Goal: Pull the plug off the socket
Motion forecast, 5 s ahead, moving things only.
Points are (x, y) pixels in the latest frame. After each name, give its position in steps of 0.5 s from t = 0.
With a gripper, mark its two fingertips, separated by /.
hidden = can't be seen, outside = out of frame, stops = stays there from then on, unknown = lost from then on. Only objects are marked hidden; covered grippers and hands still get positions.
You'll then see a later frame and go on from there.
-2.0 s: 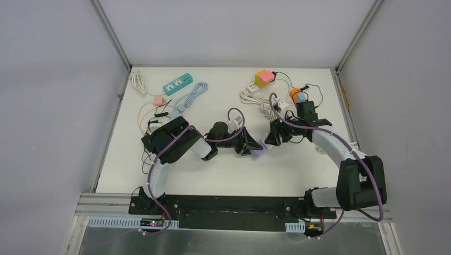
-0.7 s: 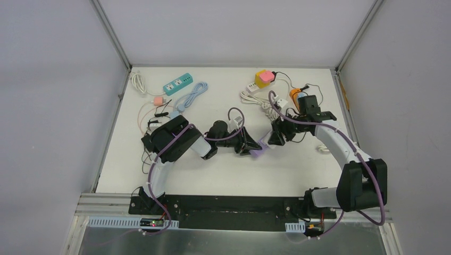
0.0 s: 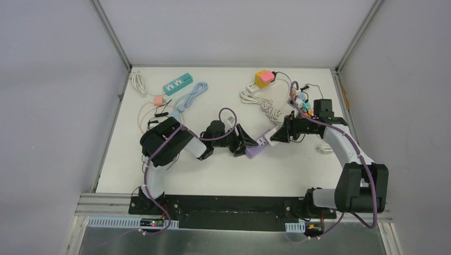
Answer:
robot's left gripper: (253, 152)/(258, 145) (233, 151)/(244, 147) (213, 130)/(228, 130) (189, 127)/(206, 127) (213, 127)/(228, 129) (238, 129)/(252, 133) (253, 135)/(268, 144) (256, 137)/(270, 147) (264, 137)/(273, 146) (264, 140)/(272, 148) (254, 144)/(262, 151)
robot's right gripper: (271, 138)/(276, 134) (272, 137)/(276, 134) (271, 136)/(275, 134) (270, 136)/(274, 134) (269, 133)/(272, 134) (268, 133)/(269, 138) (265, 135)/(266, 140) (265, 135)/(266, 141) (263, 136)/(264, 142) (263, 136)/(265, 144) (263, 138)/(266, 146)

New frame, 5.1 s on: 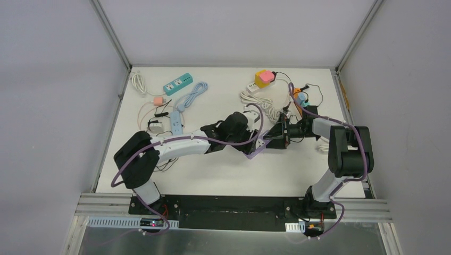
robot's left gripper: (247, 143)/(256, 149) (214, 131)/(225, 133) (185, 126)/(197, 126) (164, 120)/(177, 117) (157, 114)/(168, 110) (158, 115)/(169, 112) (154, 119)/(170, 114) (150, 104)/(168, 99) (182, 96)/(196, 96) (235, 127)/(250, 138) (251, 133)/(266, 147)
robot's right gripper: (263, 137)/(266, 146) (264, 137)/(266, 146) (264, 137)/(267, 145) (264, 138)/(267, 146) (264, 138)/(267, 146) (264, 138)/(266, 146) (264, 138)/(266, 145) (265, 138)/(267, 145) (272, 137)/(276, 140) (285, 131)/(292, 134) (288, 129)/(296, 132)

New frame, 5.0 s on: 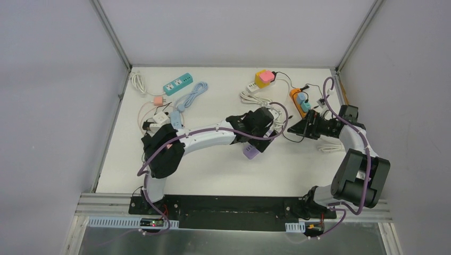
purple power strip: (259, 144) (259, 144) (250, 141) (240, 137) (216, 125) (196, 113) (190, 117) stops
robot's left gripper: (251, 133)/(266, 147) (257, 142)/(268, 152) (258, 146)/(264, 152) (242, 138)/(248, 145) (208, 117)/(216, 121) (193, 111)/(201, 113) (184, 114)/(196, 116) (179, 103)/(196, 103) (179, 107)/(199, 105) (188, 116)/(205, 112) (196, 119)/(210, 113)
robot's right gripper: (288, 129)/(296, 133) (288, 131)/(296, 134) (288, 131)/(296, 134) (288, 131)/(296, 134) (288, 131)/(295, 135) (288, 131)/(295, 135) (288, 131)/(295, 135) (288, 132)/(296, 135) (302, 115)/(315, 114) (309, 111)/(326, 110) (308, 114)/(323, 111)

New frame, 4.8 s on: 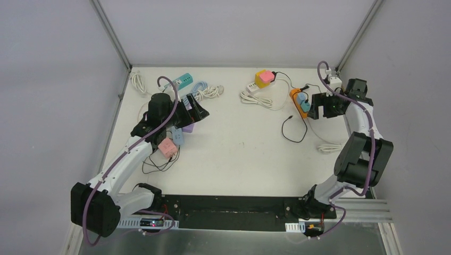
orange power strip: (301, 103) (301, 103) (301, 103) (301, 103) (301, 103) (301, 103) (299, 105) (287, 130) (261, 152) (253, 153) (249, 153)
light blue plug adapter: (301, 98) (301, 98) (301, 98) (301, 98) (301, 98) (301, 98) (300, 101) (288, 126) (263, 150) (254, 151) (250, 151)
teal charger plug with black cable: (305, 106) (305, 106) (305, 106) (305, 106) (305, 106) (305, 106) (304, 108) (295, 133) (273, 150) (265, 150) (261, 150)
robot's left gripper: (195, 118)/(209, 112) (199, 122)/(211, 114) (200, 122)/(211, 113) (200, 123)/(211, 114) (200, 123)/(211, 114) (200, 123)/(212, 114) (200, 123)/(212, 114) (201, 124)/(212, 115) (208, 125)/(220, 122) (219, 138)/(231, 144) (226, 143)/(237, 157)
robot's right gripper: (308, 115)/(325, 112) (307, 117)/(319, 113) (302, 116)/(315, 111) (302, 113)/(314, 108) (300, 112)/(311, 107) (301, 112)/(309, 109) (300, 114)/(308, 110) (292, 139)/(297, 133) (272, 158)/(271, 149) (261, 158)/(257, 140) (272, 159)/(270, 141)

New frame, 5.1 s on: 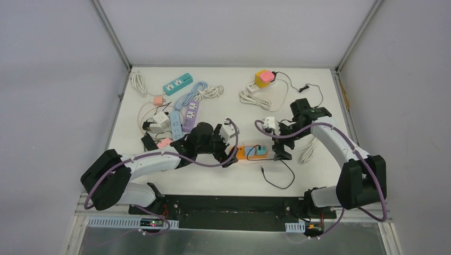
robot's left gripper: (230, 145)/(239, 160) (240, 143)/(245, 160) (246, 144)/(251, 159) (252, 144)/(255, 155) (255, 148)/(256, 152) (255, 147)/(257, 152) (255, 147)/(257, 152) (254, 147)/(256, 152) (254, 147)/(256, 151) (252, 143)/(255, 147) (228, 132)/(232, 134)
robot's right gripper: (274, 159)/(272, 140) (273, 150)/(279, 138) (271, 149)/(277, 142) (270, 145)/(276, 142) (268, 145)/(273, 143) (264, 146)/(267, 146) stops

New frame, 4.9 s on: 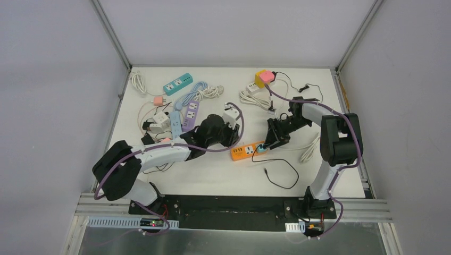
robot's left gripper: (236, 134)/(240, 137) (205, 136)/(209, 137) (189, 144)/(194, 143) (185, 144)/(197, 143) (190, 137)/(203, 136) (212, 129)/(222, 130) (219, 133)/(234, 144) (221, 139)/(233, 153) (232, 145)/(240, 163) (239, 145)/(245, 161) (244, 149)/(246, 157)
robot's right gripper: (264, 148)/(270, 148) (266, 147)/(271, 146) (268, 147)/(272, 146) (268, 147)/(273, 146) (269, 146)/(274, 145) (271, 145)/(275, 142) (275, 156)/(271, 140) (264, 153)/(262, 137) (262, 152)/(261, 143) stops

